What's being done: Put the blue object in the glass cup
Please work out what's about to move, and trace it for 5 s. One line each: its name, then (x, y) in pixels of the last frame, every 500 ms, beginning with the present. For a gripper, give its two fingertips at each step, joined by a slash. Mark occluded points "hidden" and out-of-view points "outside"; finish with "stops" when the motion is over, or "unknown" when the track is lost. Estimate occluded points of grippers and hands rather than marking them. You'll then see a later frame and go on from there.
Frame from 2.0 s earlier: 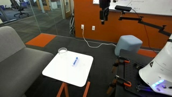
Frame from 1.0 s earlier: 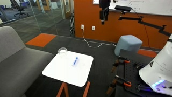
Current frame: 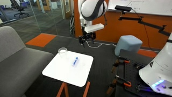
blue marker: (75, 61) (75, 61) (75, 61) (75, 61) (75, 61) (74, 58) (73, 52) (71, 46) hidden hidden hidden
gripper: (92, 44)/(84, 47) (88, 51)/(79, 52) (86, 56)/(78, 56) (82, 59)/(74, 58) (79, 59)/(74, 59) (76, 58)/(75, 58) (75, 48)/(73, 47) (72, 41)/(71, 41) (77, 38)/(76, 38) (84, 36)/(82, 36) (80, 33)/(79, 33)

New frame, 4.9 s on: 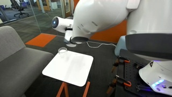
gripper: (81, 34)/(79, 34) (77, 33)/(76, 33) (77, 31)/(75, 31) (76, 32)/(75, 32) (76, 31)/(74, 31) (72, 29)/(70, 29) (71, 29)/(70, 29) (66, 34)/(65, 34) (67, 34)/(66, 34) (65, 36)/(63, 36) (61, 38)/(59, 38)

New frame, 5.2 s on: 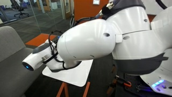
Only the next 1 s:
gripper: (61, 39)/(59, 39) (62, 44)/(60, 44) (64, 46)/(59, 46)

